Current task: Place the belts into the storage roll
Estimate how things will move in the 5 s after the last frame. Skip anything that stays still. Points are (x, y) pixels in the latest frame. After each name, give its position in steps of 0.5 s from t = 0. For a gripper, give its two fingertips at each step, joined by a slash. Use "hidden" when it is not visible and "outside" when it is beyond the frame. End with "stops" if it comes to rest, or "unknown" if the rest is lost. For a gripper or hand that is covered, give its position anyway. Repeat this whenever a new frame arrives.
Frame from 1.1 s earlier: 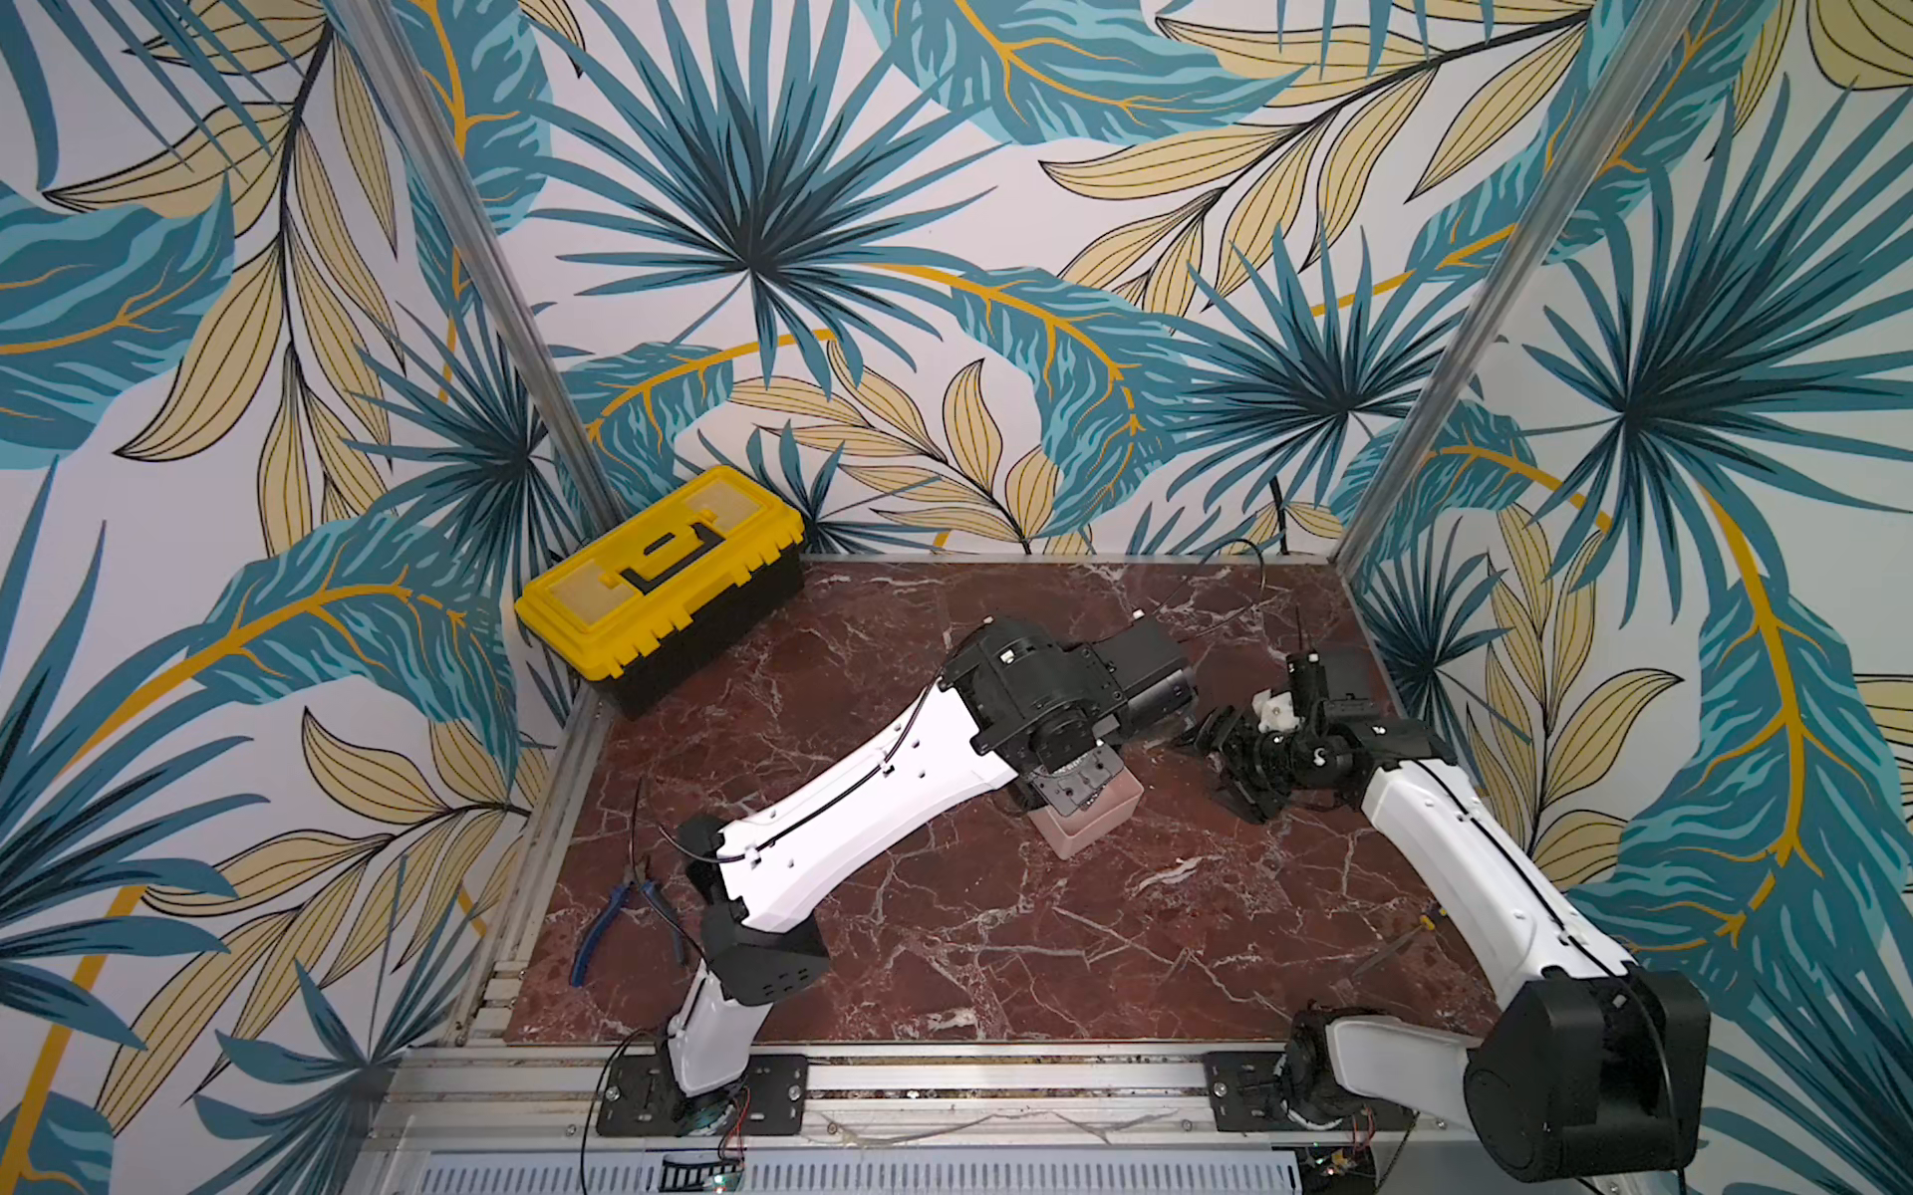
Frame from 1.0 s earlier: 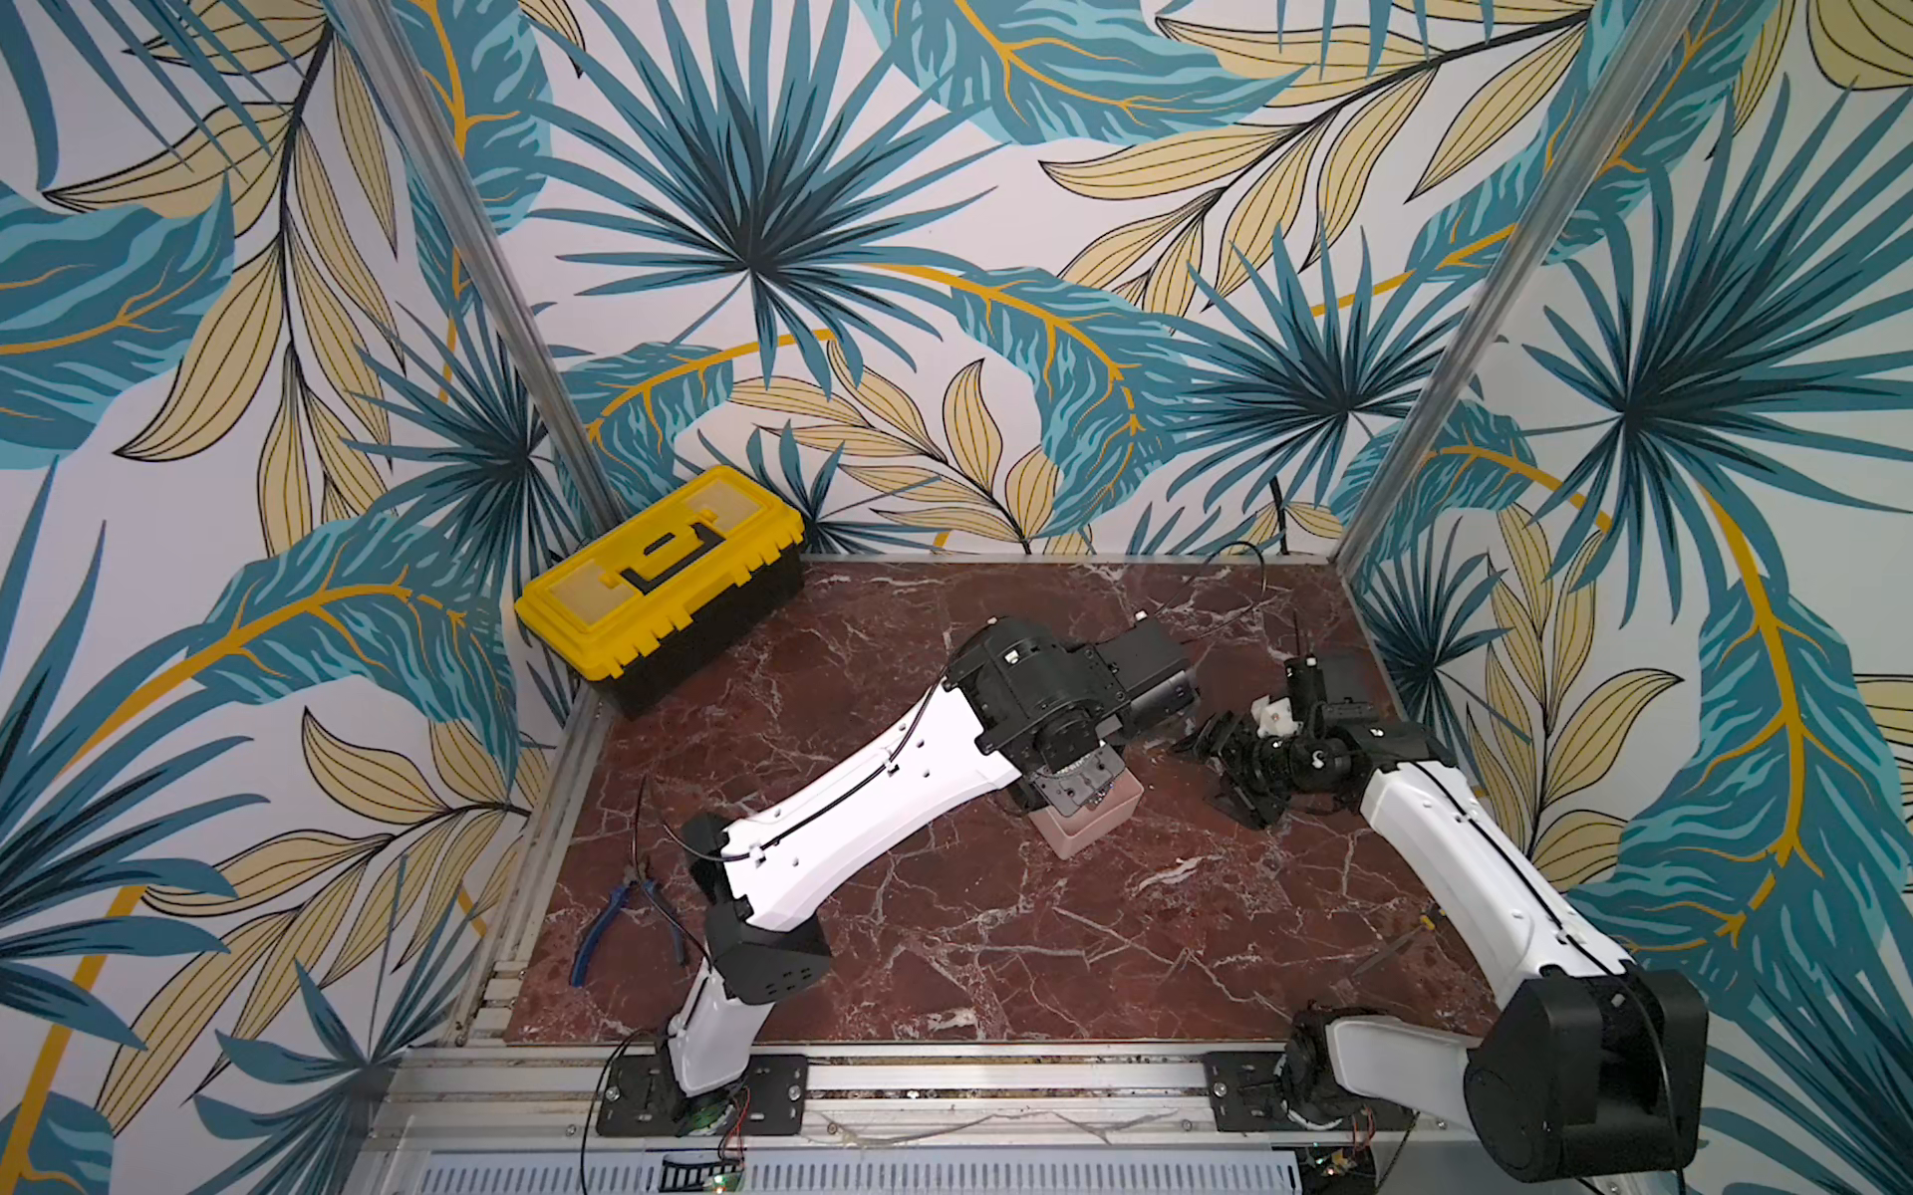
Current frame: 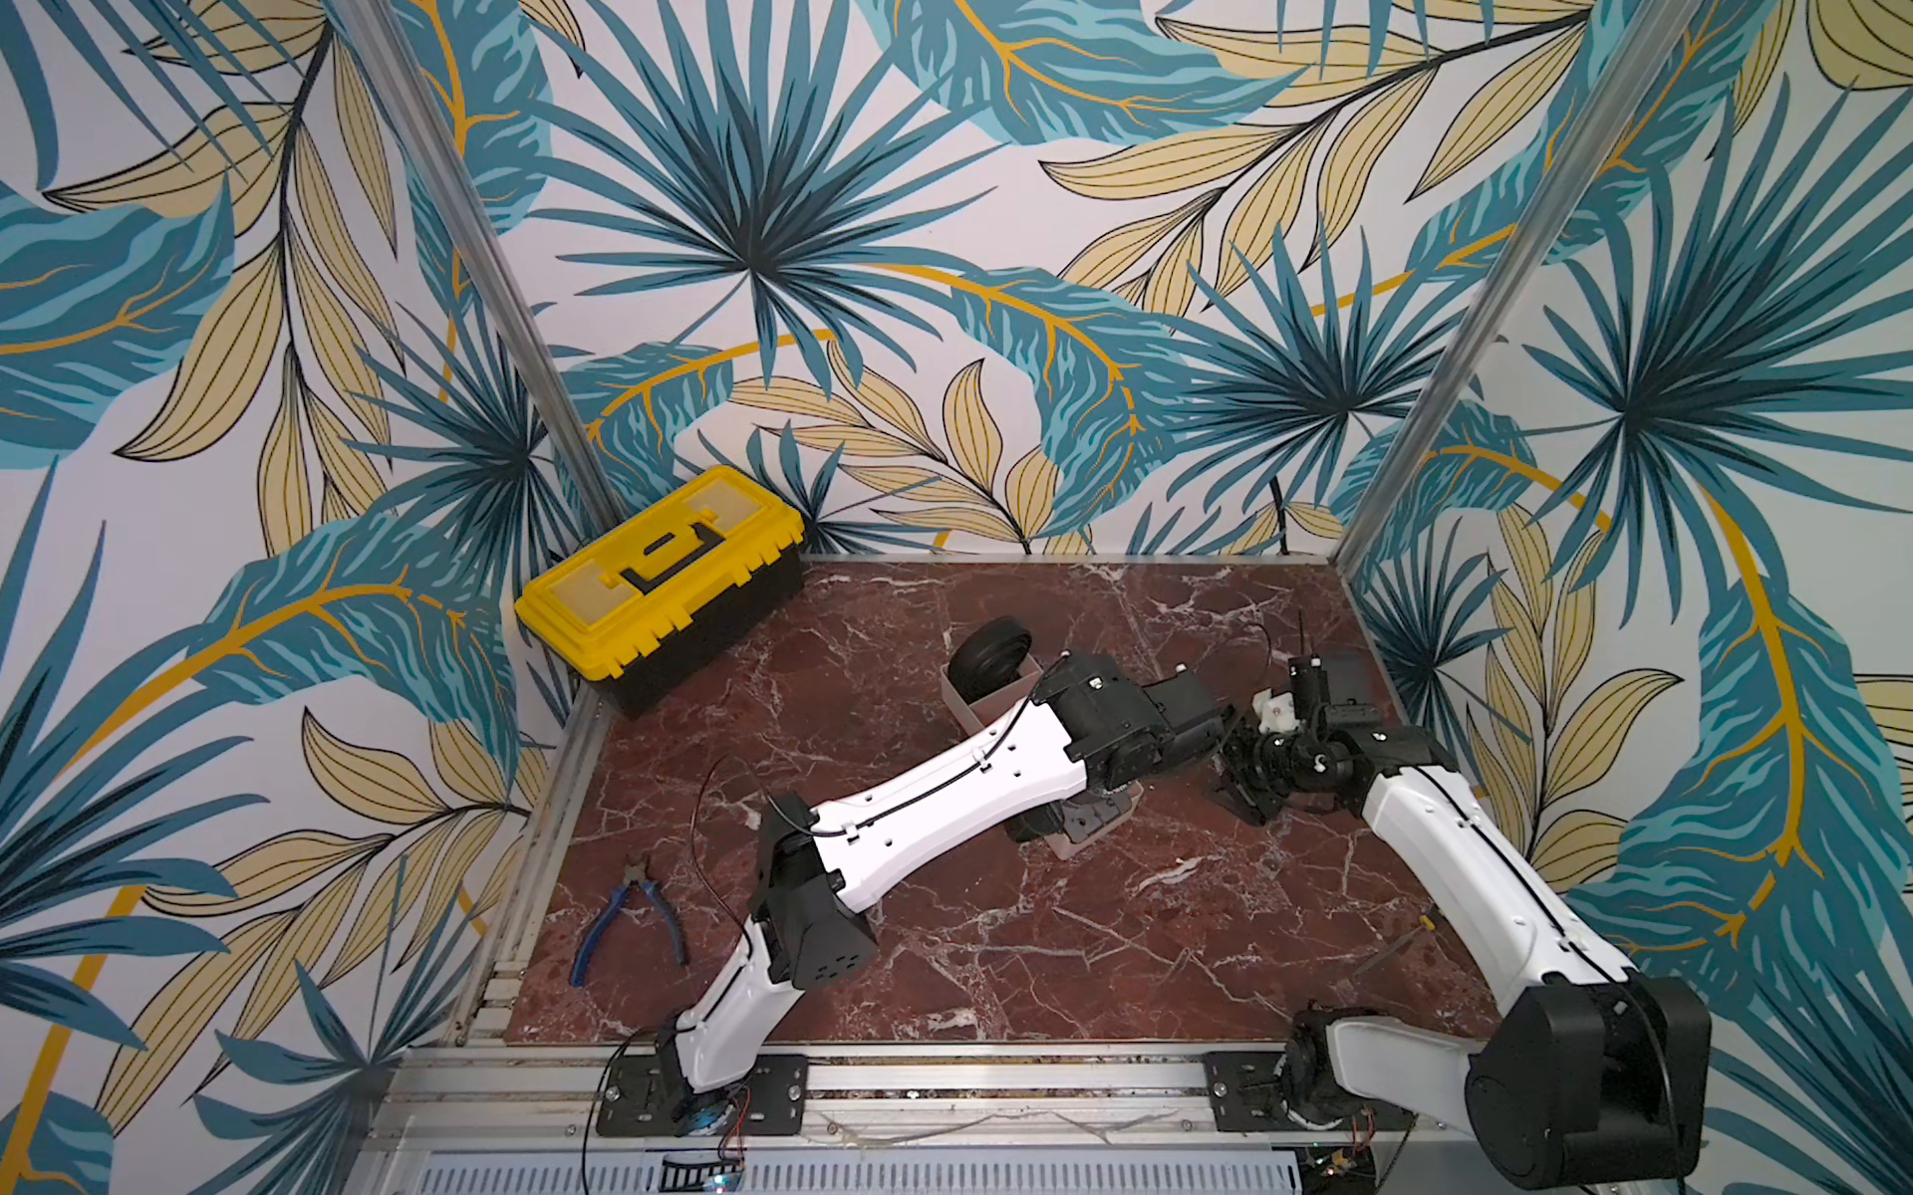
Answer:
robot's left gripper: (1044, 779)/(1060, 805) (1054, 779)/(1072, 803) (1062, 757)/(1082, 778) (1073, 751)/(1093, 771) (1062, 765)/(1083, 783) (1056, 770)/(1078, 786) (1055, 780)/(1077, 793) (1059, 790)/(1080, 806) (1060, 791)/(1080, 808) (1040, 787)/(1077, 819) (1010, 747)/(1079, 796)
robot's right gripper: (1170, 743)/(1205, 789) (1175, 741)/(1219, 802) (1172, 740)/(1216, 802) (1173, 741)/(1217, 804) (1173, 744)/(1217, 806) (1172, 750)/(1217, 813) (1169, 760)/(1216, 821) (1168, 768)/(1215, 829) (1169, 785)/(1216, 847) stops

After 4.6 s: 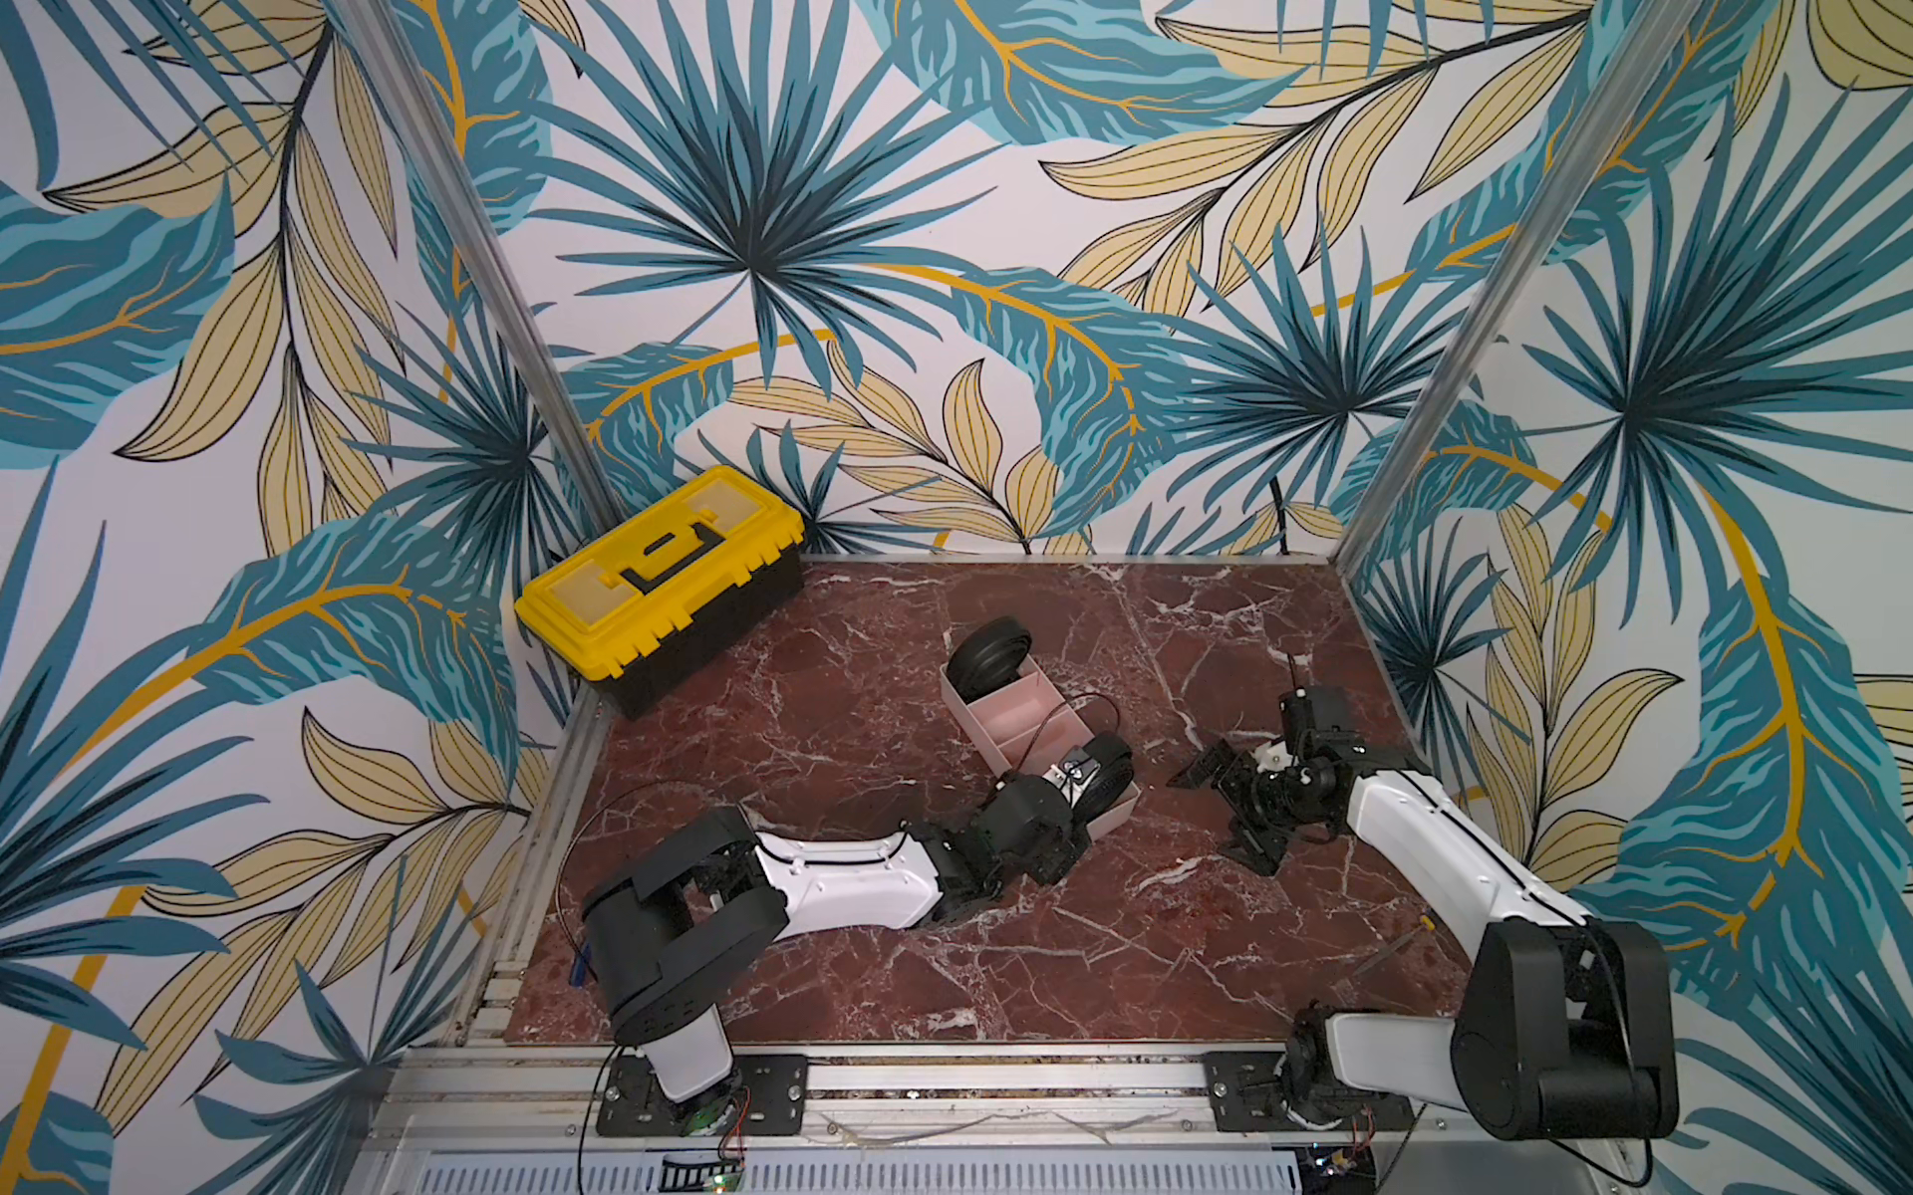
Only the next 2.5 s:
robot's left gripper: (1036, 785)/(1080, 825) (987, 723)/(1064, 768) (672, 733)/(767, 697) (664, 750)/(749, 730) (698, 729)/(774, 721) (694, 714)/(769, 705)
robot's right gripper: (1171, 784)/(1218, 847) (1174, 781)/(1221, 844) (1239, 710)/(1293, 758) (1266, 706)/(1354, 712) (1253, 736)/(1333, 748) (1221, 706)/(1294, 715)

